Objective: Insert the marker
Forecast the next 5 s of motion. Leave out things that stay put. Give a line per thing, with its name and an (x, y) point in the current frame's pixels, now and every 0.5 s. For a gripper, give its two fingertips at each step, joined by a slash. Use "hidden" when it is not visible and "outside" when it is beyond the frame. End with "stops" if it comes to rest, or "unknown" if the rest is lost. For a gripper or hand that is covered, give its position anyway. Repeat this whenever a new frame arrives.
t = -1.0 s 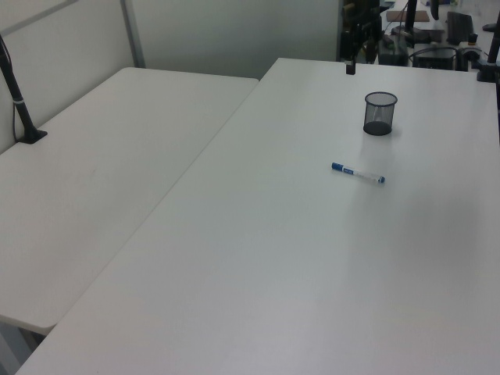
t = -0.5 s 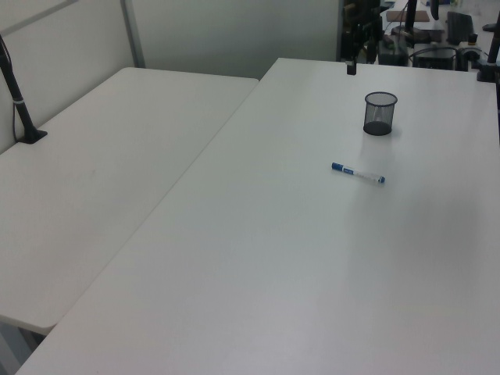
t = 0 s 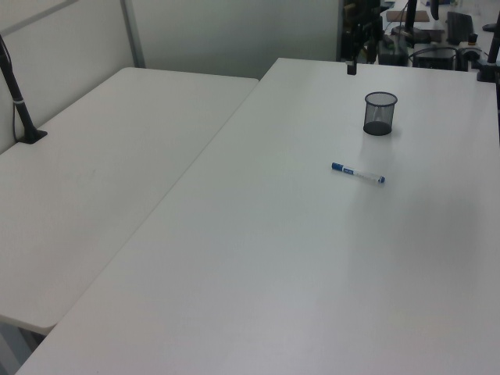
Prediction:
blue and white marker: (358, 173) (358, 173) (358, 173) (358, 173) (358, 173) (358, 173) (358, 173) (358, 173) (358, 173) (358, 173) (347, 154)
gripper: (370, 63)/(352, 75) (371, 62)/(353, 74) (371, 63)/(353, 74) (368, 86)/(351, 100) (357, 131)/(343, 146) (355, 150)/(343, 164) (352, 158)/(344, 170) (348, 164)/(343, 172) (346, 168)/(342, 173) (345, 169)/(342, 172) (335, 153)/(332, 157)

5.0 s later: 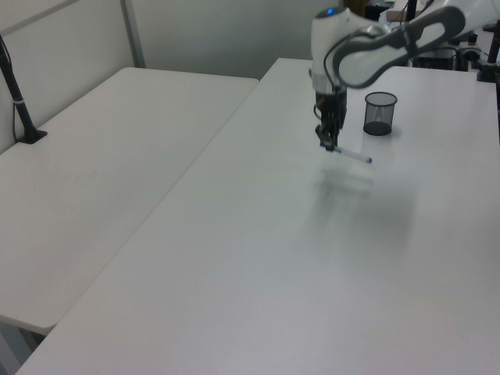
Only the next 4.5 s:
blue and white marker: (346, 152) (357, 94) (357, 83) (366, 80) (372, 78) (374, 80) (376, 106) stops
gripper: (334, 150)/(331, 153) (344, 88)/(340, 90) (348, 73)/(344, 75) (357, 69)/(353, 71) (363, 68)/(360, 71) (365, 71)/(362, 73) (366, 70)/(361, 74) (370, 68)/(359, 75) (374, 66)/(356, 78) (382, 62)/(367, 75)

